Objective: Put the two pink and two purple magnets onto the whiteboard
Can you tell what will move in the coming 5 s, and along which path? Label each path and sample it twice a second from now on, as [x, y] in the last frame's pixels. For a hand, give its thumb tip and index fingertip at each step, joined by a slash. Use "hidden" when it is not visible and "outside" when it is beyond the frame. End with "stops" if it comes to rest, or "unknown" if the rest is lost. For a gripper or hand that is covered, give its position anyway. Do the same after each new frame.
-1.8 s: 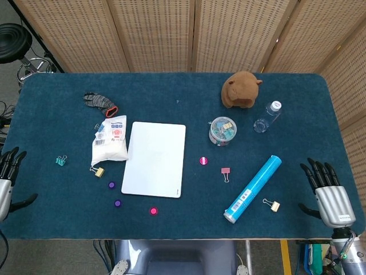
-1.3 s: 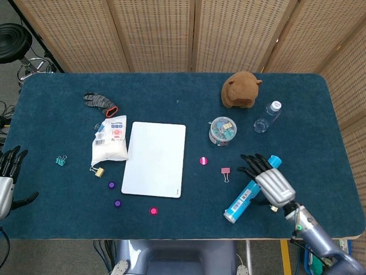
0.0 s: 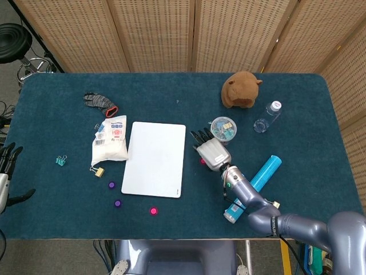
pink magnet: [204, 161] [204, 161] [204, 161] [204, 161] hidden hidden [179, 170] [166, 178] [159, 183] stops
left robot hand: [35, 190]/[22, 147] [34, 189]/[21, 147] [33, 188]/[20, 146] [33, 188]/[19, 146] [33, 188]/[19, 146] [32, 188]/[19, 145] [33, 188]/[20, 145] [33, 188]/[19, 145] [31, 188]/[17, 145] [31, 188]/[17, 144] [41, 190]/[33, 147]
right robot hand: [206, 166]/[194, 148] [206, 166]/[196, 149] [205, 165]/[197, 151] [205, 164]/[199, 154] [206, 164]/[200, 156] [206, 164]/[201, 157] [191, 171]/[185, 163] [167, 183]/[162, 174] [160, 188]/[155, 179] [163, 186]/[155, 174] [201, 178]/[193, 156]

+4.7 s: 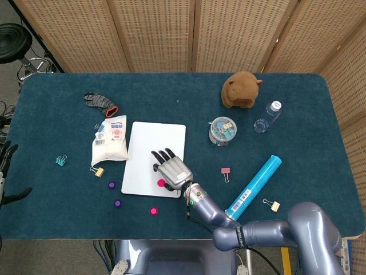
pink magnet: [154, 211] [154, 211] [154, 211] [154, 211] [154, 211] [154, 211] [154, 211] [154, 211] [154, 211] [153, 210] [151, 204]
left robot hand: [31, 188]/[17, 144] [47, 191]/[43, 149] [71, 199]/[80, 157] [104, 212]/[120, 184] [128, 216]/[140, 200] [140, 216]/[150, 205] [146, 216]/[156, 208] [149, 216]/[158, 209] [151, 215]/[158, 208] [151, 214]/[157, 208] [148, 208]/[155, 201]
right robot hand: [165, 185]/[155, 170] [226, 174]/[218, 146] [287, 179]/[286, 141] [313, 196]/[322, 155] [314, 200]/[326, 159] stops

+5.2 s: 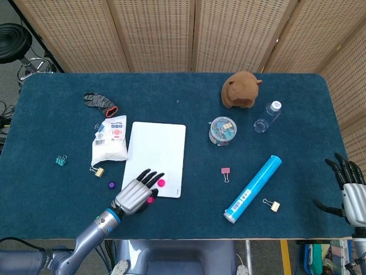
pink magnet: [150, 199] [144, 183] [148, 180] stops
left robot hand: [147, 204]/[154, 197] [142, 188]/[148, 180] [146, 186]/[152, 178] [146, 185]/[152, 176] [142, 183]/[150, 171] [112, 188]/[121, 175] [106, 189]/[114, 176] [106, 190]/[113, 178] [107, 190]/[113, 179] [109, 190]/[113, 181] [110, 188]/[114, 179]

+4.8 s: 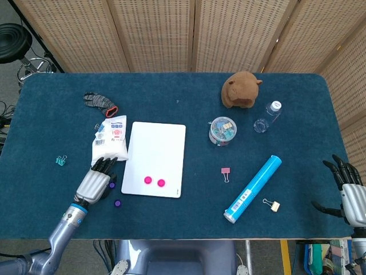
purple magnet: [112, 185] [113, 180] [133, 163] [154, 167] [162, 171] stops
left robot hand: [110, 190]/[114, 182] [111, 184]/[116, 176] [130, 167]/[135, 158] [152, 171]/[157, 163] [160, 174]/[165, 167] [159, 174]/[166, 164] [141, 183]/[150, 173] [125, 195]/[135, 185] [116, 205]/[125, 196] [114, 206]/[122, 199] [114, 207]/[121, 199]
right robot hand: [312, 202]/[323, 162] [312, 202]/[323, 162] [312, 202]/[323, 162] [312, 202]/[323, 162] [312, 202]/[324, 162] [313, 202]/[325, 161] [310, 203]/[321, 162] stops

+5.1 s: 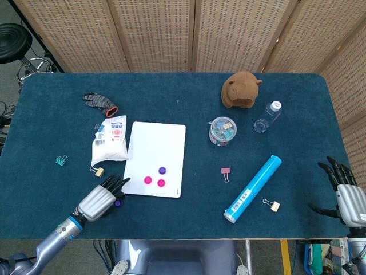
purple magnet: [117, 203] [118, 203] [118, 202] [116, 198] [121, 181] [132, 167] [141, 166] [148, 167] stops
left robot hand: [114, 207]/[121, 199] [116, 207]/[122, 200] [116, 206]/[122, 199] [114, 202]/[120, 194] [118, 186]/[125, 178] [130, 172]/[136, 164] [140, 171]/[145, 163] [146, 171]/[152, 164] [147, 171]/[153, 162] [141, 168]/[151, 150] [135, 163]/[146, 136]

